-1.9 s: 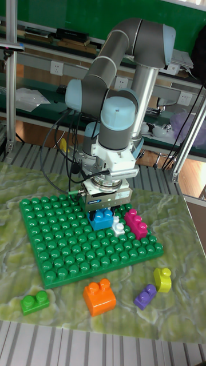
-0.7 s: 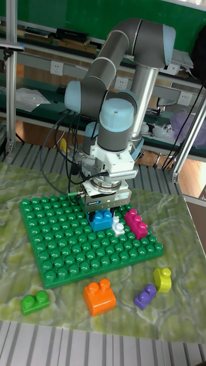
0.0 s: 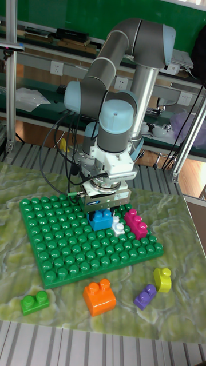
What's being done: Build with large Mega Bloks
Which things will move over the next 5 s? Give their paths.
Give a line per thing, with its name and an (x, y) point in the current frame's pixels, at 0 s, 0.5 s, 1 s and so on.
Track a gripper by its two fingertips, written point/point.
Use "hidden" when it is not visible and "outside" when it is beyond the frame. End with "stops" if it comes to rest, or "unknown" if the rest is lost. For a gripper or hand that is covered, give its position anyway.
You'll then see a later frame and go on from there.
robot gripper: (91, 221)/(112, 216) (91, 222)/(112, 217) (91, 223)/(112, 218) (89, 223)/(113, 217) (88, 222)/(114, 215) (89, 216)/(114, 208) (92, 211)/(114, 203) (101, 214)/(114, 204) (98, 219)/(111, 208) (97, 218)/(108, 208) (96, 216)/(106, 208)

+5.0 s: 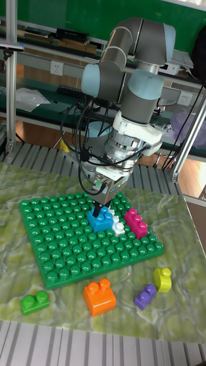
robot gripper: (96, 216)/(106, 208) (98, 212)/(103, 207) (99, 212)/(102, 208) (99, 213)/(102, 209) (99, 214)/(102, 210) (97, 213)/(100, 209) (95, 214)/(98, 209) (95, 211)/(98, 207) (97, 209)/(99, 205) (97, 211)/(100, 207) (98, 213)/(101, 209)

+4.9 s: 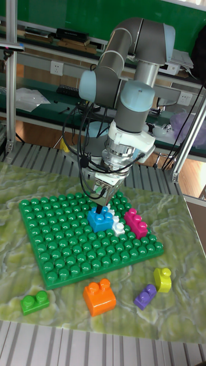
robot gripper: (98, 213)/(101, 209) (98, 214)/(101, 209) (98, 215)/(101, 210) (98, 215)/(101, 211) (98, 215)/(101, 211) (98, 216)/(101, 211) (98, 216)/(101, 212) (98, 217)/(101, 212) (97, 217)/(100, 213) (97, 217)/(100, 213) (99, 217)/(102, 213)

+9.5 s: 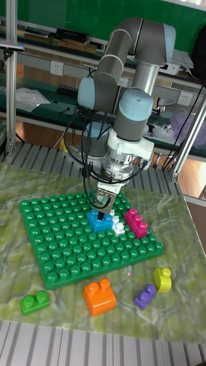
robot gripper: (100, 220)/(102, 215) (100, 219)/(102, 214) (100, 219)/(102, 214) (100, 218)/(102, 214) (100, 215)/(102, 211) (100, 212)/(102, 208) (100, 209)/(103, 205) (103, 212)/(108, 209) (105, 215)/(112, 213) (106, 218)/(114, 216) (107, 220)/(115, 220)

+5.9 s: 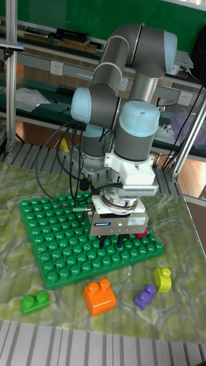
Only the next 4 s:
robot gripper: (102, 248)/(119, 248) (103, 253)/(120, 252) (104, 258)/(122, 257) (110, 265)/(128, 263) (111, 269)/(131, 267) (107, 272)/(132, 268) (103, 273)/(129, 269) (98, 274)/(124, 270) (93, 275)/(119, 271)

